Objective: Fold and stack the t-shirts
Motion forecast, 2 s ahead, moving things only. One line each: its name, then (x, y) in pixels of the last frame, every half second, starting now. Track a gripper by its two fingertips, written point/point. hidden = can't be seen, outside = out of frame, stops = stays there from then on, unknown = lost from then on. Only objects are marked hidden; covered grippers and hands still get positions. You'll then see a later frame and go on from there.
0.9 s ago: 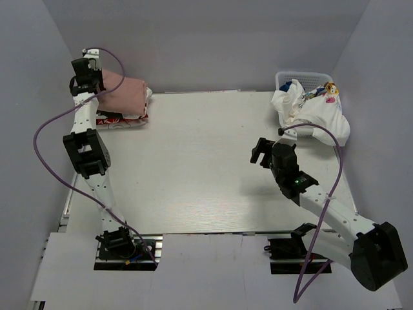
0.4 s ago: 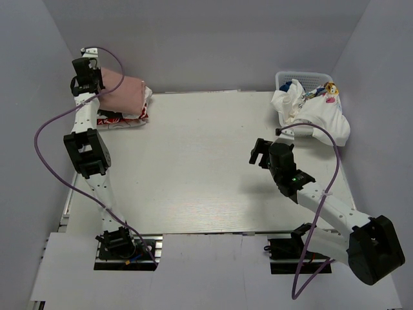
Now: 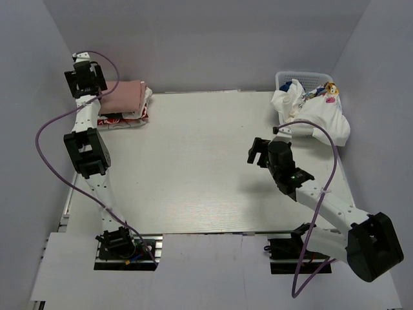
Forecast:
robot's left gripper: (77, 88)/(97, 84) (98, 90)/(116, 84) (111, 98)/(128, 91) (116, 94)/(134, 87) (150, 142)/(163, 137)
robot's right gripper: (250, 150)/(270, 153) (251, 149)/(271, 151) (251, 154)/(270, 156) (250, 153)/(268, 154) (247, 170)/(264, 169)

